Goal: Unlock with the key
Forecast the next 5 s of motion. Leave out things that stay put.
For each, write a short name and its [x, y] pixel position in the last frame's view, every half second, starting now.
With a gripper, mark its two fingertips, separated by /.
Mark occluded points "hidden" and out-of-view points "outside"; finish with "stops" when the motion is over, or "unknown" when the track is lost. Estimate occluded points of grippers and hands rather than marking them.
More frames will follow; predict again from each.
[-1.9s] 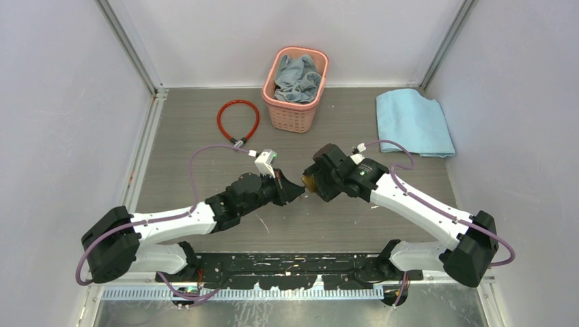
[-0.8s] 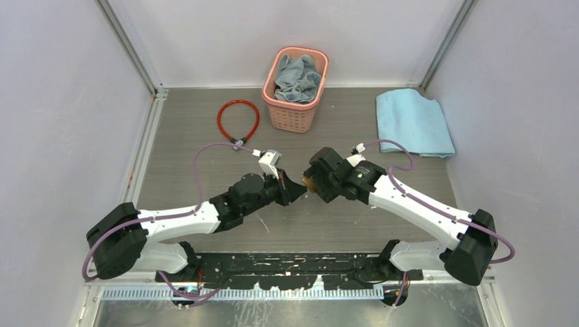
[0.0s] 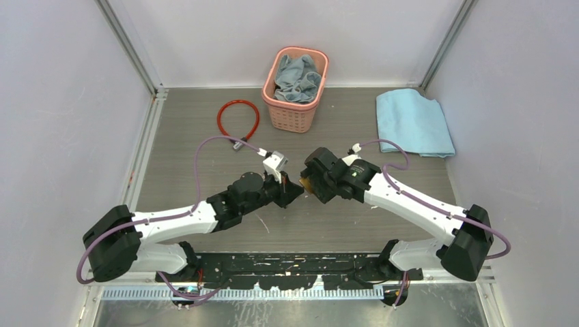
robot's left gripper: [302, 187]/[302, 188] [302, 186]/[303, 186] [301, 185]/[302, 186] [301, 185]/[301, 186] [296, 181]/[302, 186] [290, 179]/[303, 186] [286, 179]/[301, 185] [281, 181]/[299, 184] [280, 181]/[298, 181] [286, 181]/[302, 180] [296, 178]/[306, 178]

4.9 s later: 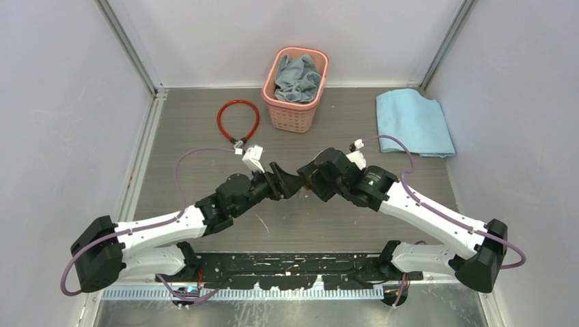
brass padlock: [309, 181] [309, 181] [309, 183] [306, 188] [302, 193] [302, 196] [302, 198] [302, 199] [302, 199] [306, 197] [315, 194]
robot's left gripper: [294, 179]/[306, 179] [302, 178]/[309, 178] [306, 179]/[308, 179] [298, 192]/[300, 193] [296, 199]/[298, 199] [296, 202]/[298, 203] [296, 203]/[298, 204] [297, 204]/[298, 205] [297, 205]/[299, 206] [300, 202]/[302, 203] [312, 199]/[314, 199]
robot's right gripper: [299, 171]/[310, 186] [298, 173]/[309, 187] [298, 173]/[310, 188] [302, 168]/[319, 189] [315, 169]/[333, 190] [315, 173]/[332, 192] [312, 181]/[321, 192] [313, 182]/[320, 191] [315, 182]/[317, 185] [316, 176]/[319, 179] [326, 171]/[328, 173]

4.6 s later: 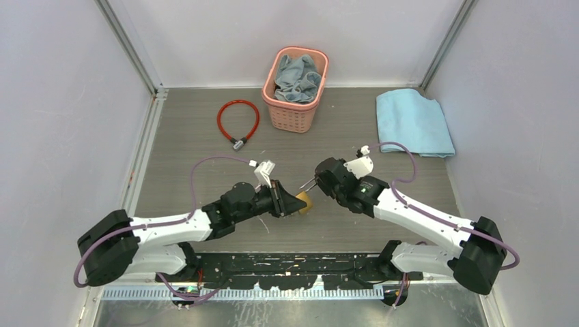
brass padlock: [307, 197] [317, 194] [321, 199] [321, 199] [318, 198] [311, 194] [320, 191] [330, 187] stops
silver padlock key: hidden [307, 209] [311, 211] [310, 212] [308, 212] [304, 210] [314, 206] [324, 202] stops
robot's left gripper: [303, 202]/[304, 202] [314, 199]/[316, 199] [318, 205]/[320, 204] [317, 204]/[319, 203] [316, 205]/[318, 204] [309, 203]/[312, 201] [315, 198]/[318, 196] [329, 196]/[331, 194] [331, 198]/[339, 196] [322, 197]/[338, 194] [305, 198]/[323, 196]
robot's right gripper: [318, 175]/[320, 177] [328, 170]/[330, 172] [331, 175]/[333, 177] [329, 176]/[331, 178] [327, 177]/[329, 179] [323, 170]/[335, 181] [330, 169]/[345, 182] [340, 170]/[360, 184] [345, 174]/[367, 187] stops

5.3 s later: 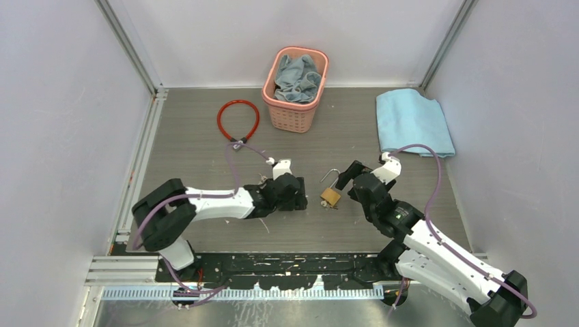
small keys on a ring: [263, 179] [263, 179] [263, 179] [262, 181] [261, 185] [264, 190] [270, 207] [274, 214] stops
robot's left gripper: [287, 201]/[306, 201] [252, 196]/[275, 196] [233, 191]/[254, 190] [250, 181]/[264, 182] [261, 179]/[267, 180] [268, 182]/[270, 182] [275, 207]/[277, 208] [262, 189]/[281, 194] [238, 150]/[256, 151] [242, 134]/[257, 136] [241, 143]/[247, 144]
robot's right gripper: [341, 175]/[364, 186] [337, 176]/[361, 186] [329, 183]/[355, 191] [328, 191]/[354, 196] [328, 193]/[354, 198] [326, 194]/[353, 199] [325, 195]/[351, 200] [326, 196]/[351, 201] [324, 198]/[349, 203] [320, 199]/[344, 204] [319, 201]/[343, 206]

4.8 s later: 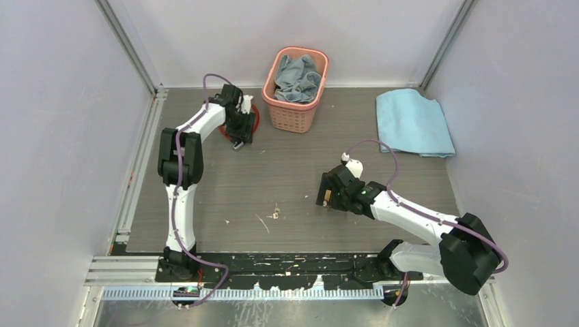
red cable lock: [238, 124] [224, 141] [217, 157] [224, 172] [230, 186] [234, 196] stops
robot's left gripper: [241, 139]/[252, 141] [238, 149]/[243, 150] [235, 173]/[239, 172] [243, 194]/[248, 192] [252, 196]/[256, 193] [257, 194]/[265, 183] [239, 180]/[256, 167] [219, 185]/[238, 178] [211, 190]/[232, 185] stops
robot's right gripper: [319, 200]/[343, 205] [318, 202]/[342, 207] [318, 201]/[342, 206] [320, 203]/[343, 209] [319, 205]/[342, 211] [315, 206]/[338, 212] [295, 212]/[318, 213] [274, 207]/[291, 204] [273, 212]/[284, 209] [275, 212]/[282, 210] [275, 210]/[279, 209]

